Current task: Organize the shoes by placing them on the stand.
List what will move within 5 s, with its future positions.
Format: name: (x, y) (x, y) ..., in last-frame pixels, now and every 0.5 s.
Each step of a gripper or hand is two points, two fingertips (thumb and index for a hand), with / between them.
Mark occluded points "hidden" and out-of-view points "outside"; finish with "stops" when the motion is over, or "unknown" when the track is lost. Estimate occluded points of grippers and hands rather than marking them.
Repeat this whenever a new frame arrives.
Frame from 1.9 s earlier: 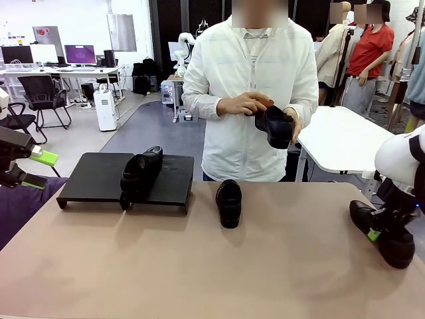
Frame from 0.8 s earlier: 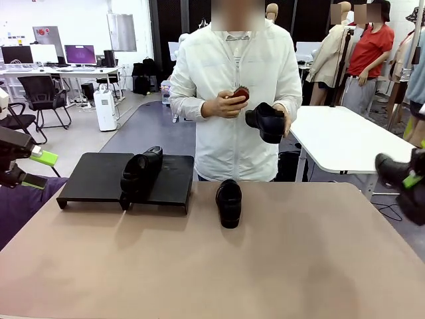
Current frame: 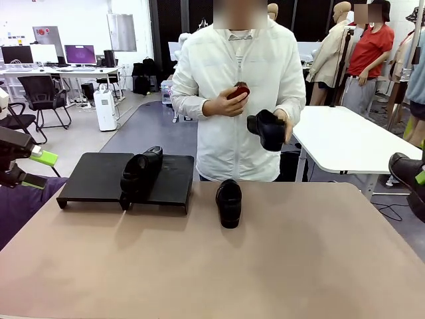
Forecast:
black leather shoe with buckle: (418, 186) (384, 165) hidden (401, 180) (294, 202) (233, 238) (220, 257) (220, 259) (217, 263) stops
black leather loafer: (268, 130) (265, 179) (263, 204) stops
reddish-brown shoe brush: (239, 92) (242, 97) (242, 101) (237, 112) (219, 158) hidden hidden hidden hidden hidden hidden
hand on the left: (237, 88)/(247, 94) (239, 93)/(250, 99) (238, 98)/(248, 104) (233, 109)/(242, 115) (217, 155)/(220, 159) outside outside outside outside (207, 183)/(203, 191) (211, 183)/(206, 190)
hand on the right: (275, 114)/(286, 142) (275, 172)/(282, 189) (274, 195)/(281, 211) (283, 176)/(287, 189) (281, 180)/(285, 189) outside outside outside outside (277, 185)/(280, 193) (275, 184)/(279, 192)
robot's right gripper: (420, 182)/(419, 181) (395, 161)/(393, 161) outside (405, 178)/(403, 177) (267, 201)/(265, 201) (220, 234)/(218, 234) (209, 254)/(208, 254) (209, 257)/(205, 257) (212, 236)/(191, 231) (320, 188)/(292, 168) (418, 199)/(403, 163)

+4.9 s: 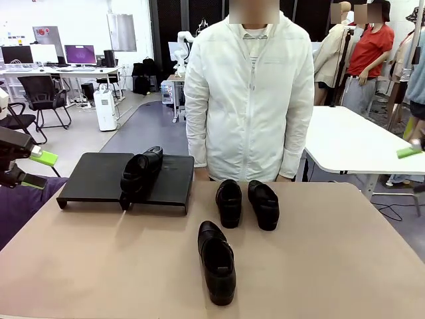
black leather shoe with buckle: (217, 263) (217, 263) (217, 263) (217, 263) (217, 263) (217, 263) (217, 263) (217, 263) (217, 263) (217, 263) (213, 255)
robot's left gripper: (54, 163)/(46, 182) (55, 163)/(46, 183) (55, 163)/(46, 183) (59, 163)/(48, 183) (193, 206)/(160, 211) (210, 218)/(176, 218) (215, 230)/(183, 233) (218, 258)/(185, 263) (217, 262)/(185, 266) (210, 266)/(192, 267) (203, 264)/(202, 264)
robot's right gripper: (410, 191)/(394, 157) (412, 206)/(394, 172) (419, 206)/(403, 170) stops

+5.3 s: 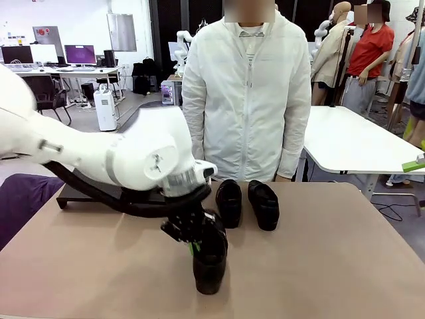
black leather shoe with buckle: (210, 251) (165, 220) (142, 195) (152, 179) (164, 164) (168, 165) (166, 171) stops
robot's left gripper: (198, 253)/(196, 253) (137, 217)/(136, 217) (128, 218)/(127, 218) (137, 204)/(135, 204) (156, 164)/(154, 164) (155, 172)/(154, 172) (157, 173)/(156, 173) (163, 172)/(153, 173) (171, 159)/(147, 161) (144, 179)/(111, 186) (26, 150)/(8, 187)

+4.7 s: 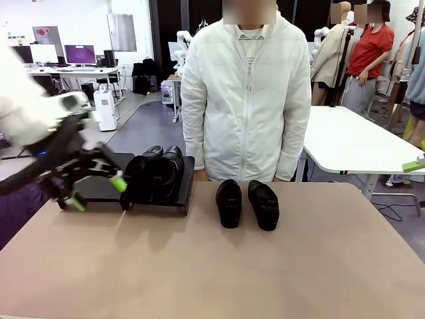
robot's left gripper: (117, 188)/(83, 206) outside (12, 149)/outside (6, 149)/outside stops
robot's right gripper: (419, 206)/(403, 170) (420, 206)/(403, 170) (420, 206)/(403, 170) (420, 206)/(403, 170) (421, 205)/(404, 170) (316, 194)/(286, 176) (270, 194)/(241, 185) (273, 193)/(244, 185) (255, 196)/(228, 192) (252, 201)/(225, 197) (251, 205)/(225, 200)

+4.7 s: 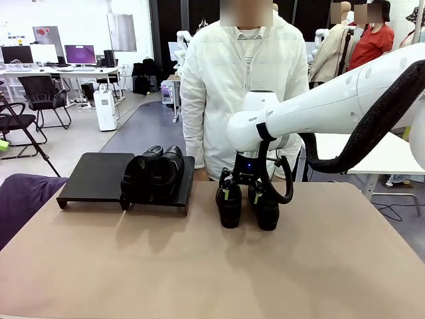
black leather loafer: (229, 203) (228, 203) (227, 203) (226, 203) (228, 195) (245, 166) (260, 181) (242, 189) (200, 231) (185, 250) (172, 265)
robot's right gripper: (254, 202)/(227, 198) (248, 206)/(224, 201) (240, 207)/(229, 205) (236, 207)/(235, 207) (237, 200)/(236, 199) (263, 167)/(262, 167) (275, 183)/(273, 182) (260, 191)/(259, 190) (216, 250)/(214, 250) (190, 281)/(188, 280) (181, 278)/(179, 277)

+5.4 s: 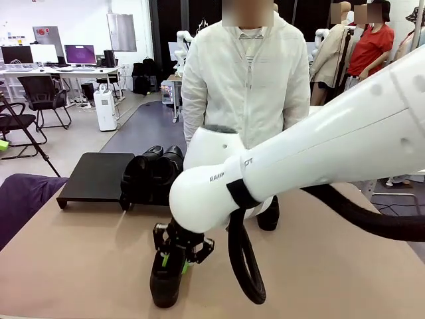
robot's left gripper: (6, 149)/outside (5, 149)/outside (5, 149)/outside (5, 149)/outside (5, 149)/outside (9, 149)/outside (161, 190)/(123, 207) (188, 203)/(151, 207) (193, 227)/(157, 229) (206, 263)/(170, 265) (206, 268)/(172, 271)
robot's right gripper: (181, 273)/(167, 268) (258, 232)/(225, 221) (359, 208)/(334, 183) (373, 191)/(353, 159) (372, 194)/(350, 163) stops

